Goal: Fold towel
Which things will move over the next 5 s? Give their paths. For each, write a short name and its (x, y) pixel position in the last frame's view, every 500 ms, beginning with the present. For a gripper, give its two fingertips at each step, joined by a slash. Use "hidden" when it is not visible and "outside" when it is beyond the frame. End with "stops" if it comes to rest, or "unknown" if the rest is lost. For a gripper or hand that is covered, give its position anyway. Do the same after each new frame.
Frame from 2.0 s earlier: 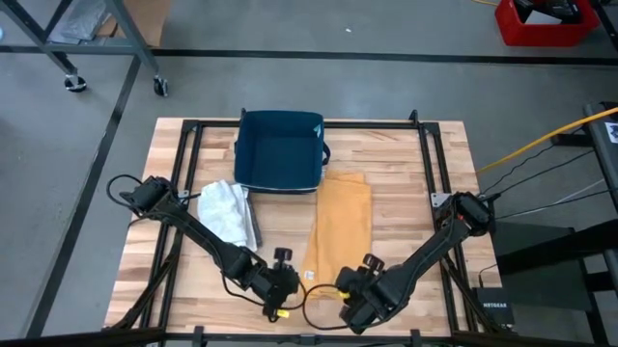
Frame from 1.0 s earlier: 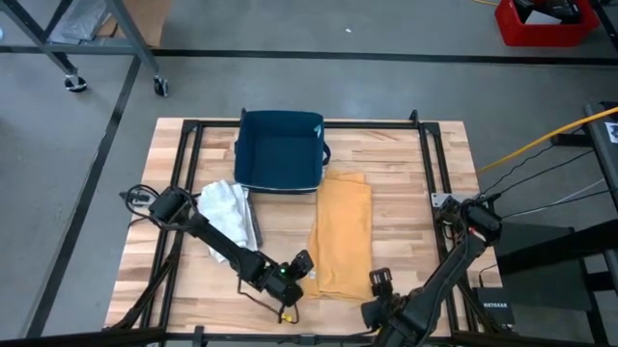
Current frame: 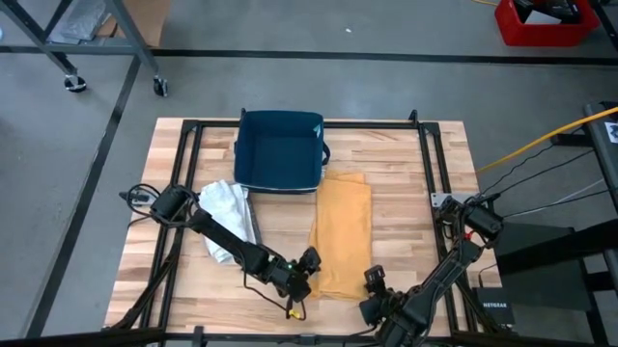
orange towel: (341, 236) (342, 237) (343, 249) (336, 268) (331, 273) (331, 273) (331, 272) (333, 268) (335, 264) (333, 266) (331, 270)
robot's left gripper: (321, 269)/(313, 276) (326, 271)/(319, 279) (319, 286)/(318, 287) (309, 305)/(309, 305) (302, 308)/(302, 308) (304, 307)/(304, 308) (307, 307)/(307, 307) (313, 294)/(313, 294) (320, 275)/(320, 275) (310, 291)/(310, 294) (298, 303)/(298, 316)
robot's right gripper: (370, 297)/(366, 285) (369, 300)/(366, 288) (365, 309)/(365, 308) (353, 333)/(353, 332) (348, 336)/(348, 335) (352, 331)/(352, 330) (348, 322)/(348, 322) (352, 301)/(352, 301) (351, 280)/(352, 279) (361, 294)/(361, 293) (359, 295)/(360, 295)

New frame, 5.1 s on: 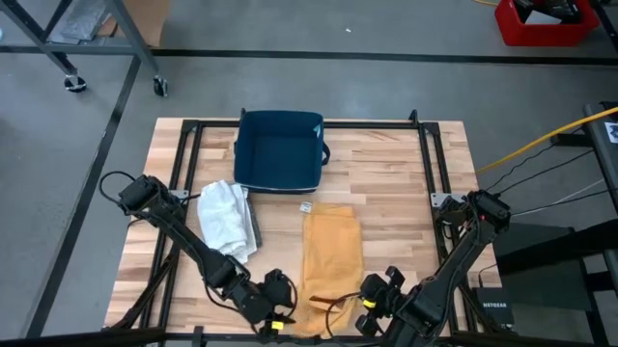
orange towel: (331, 271) (330, 273) (330, 273) (331, 268) (332, 256) (333, 244) (335, 243) (339, 246) (347, 255) (352, 261) (353, 262)
robot's left gripper: (296, 308)/(295, 321) (305, 311)/(305, 322) (324, 302)/(324, 313) (325, 303)/(324, 314) (326, 299)/(326, 310) (324, 303)/(323, 314) (324, 297)/(323, 308) (337, 263)/(338, 274) (334, 259)/(336, 269) (324, 264)/(326, 272) (332, 270)/(333, 277)
robot's right gripper: (359, 295)/(360, 294) (359, 294)/(359, 294) (353, 293)/(353, 292) (344, 284)/(344, 284) (346, 265)/(346, 265) (353, 235)/(354, 235) (355, 240)/(355, 240) (352, 271)/(353, 271) (388, 297)/(389, 296) (390, 308)/(392, 306) (393, 313)/(394, 310)

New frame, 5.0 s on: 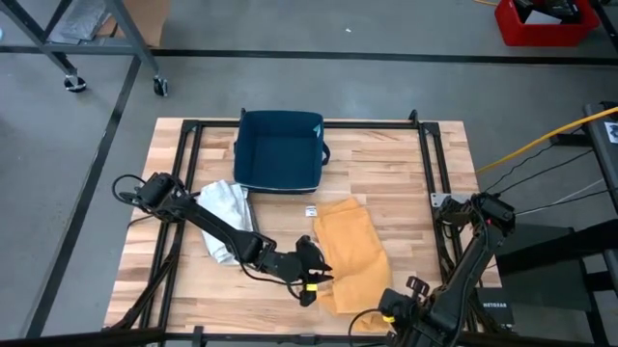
robot's left gripper: (332, 270)/(333, 277) (322, 268)/(323, 275) (315, 272)/(317, 278) (332, 299)/(332, 301) (334, 310)/(334, 311) stops
robot's right gripper: (393, 313)/(394, 310) (400, 324)/(402, 318) (408, 342)/(414, 328) (393, 341)/(398, 328) (357, 311)/(364, 300) (348, 328)/(353, 316) (349, 324)/(354, 311) (351, 315)/(353, 309) (355, 324)/(355, 323) (355, 331)/(355, 330) (362, 339)/(363, 337)

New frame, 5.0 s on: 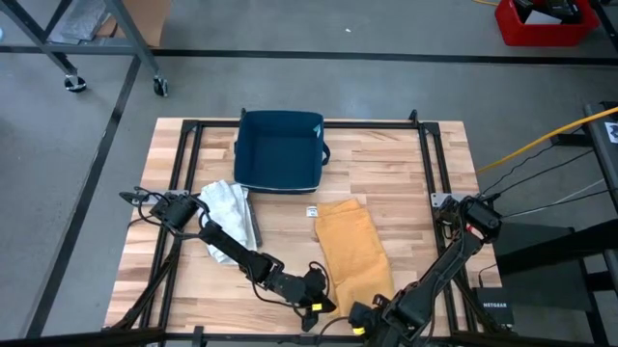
robot's right gripper: (362, 339)/(363, 337) (356, 338)/(359, 325) (361, 335)/(362, 327) (365, 336)/(366, 329) (374, 340)/(375, 333) (362, 345)/(364, 340) (359, 312)/(360, 309) (356, 324)/(357, 320) (358, 325)/(360, 307) (355, 325)/(358, 305) (359, 316)/(362, 297)

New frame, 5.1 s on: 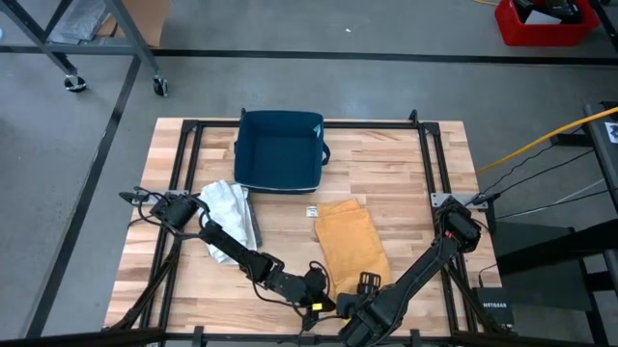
orange towel: (355, 262) (357, 267) (362, 278) (367, 286) stops
robot's left gripper: (336, 308)/(336, 310) (336, 308)/(336, 310) (336, 308)/(336, 310) (337, 303)/(337, 308) (329, 299)/(332, 306) (328, 293)/(333, 297) (329, 291)/(334, 294) stops
robot's right gripper: (358, 316)/(362, 297) (366, 315)/(367, 312) outside outside/(384, 344) outside/(381, 336) (394, 310)/(397, 297) (406, 310)/(407, 296) (414, 237)/(417, 224) (402, 268)/(403, 263) (401, 286)/(405, 284) (399, 287)/(404, 285)

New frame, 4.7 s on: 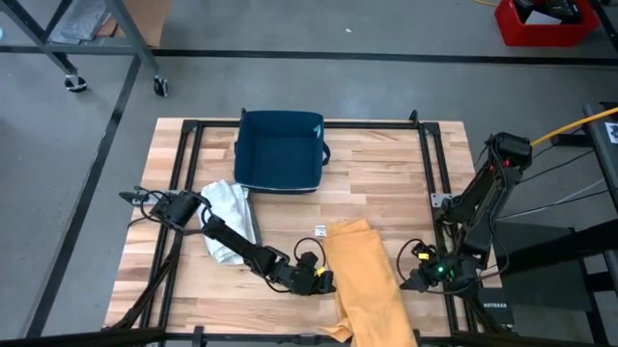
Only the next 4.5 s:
orange towel: (367, 287) (367, 287) (367, 287) (367, 287) (365, 288) (363, 288) (361, 288) (362, 285) (365, 274) (368, 264)
robot's left gripper: (327, 291)/(334, 291) (329, 298)/(336, 297) (333, 287)/(340, 286) (331, 292)/(338, 291) (329, 297)/(336, 294) (334, 291)/(341, 289) (337, 292)/(344, 291) (344, 288)/(350, 288) (342, 289)/(348, 289) (310, 284)/(315, 285)
robot's right gripper: (400, 287)/(405, 284) (398, 288)/(403, 286) (397, 287)/(402, 285) (395, 292)/(400, 291) (390, 291)/(396, 289) (378, 288)/(383, 286) (380, 287)/(381, 286) (376, 284)/(376, 284) (377, 268)/(377, 268) (379, 256)/(379, 256)

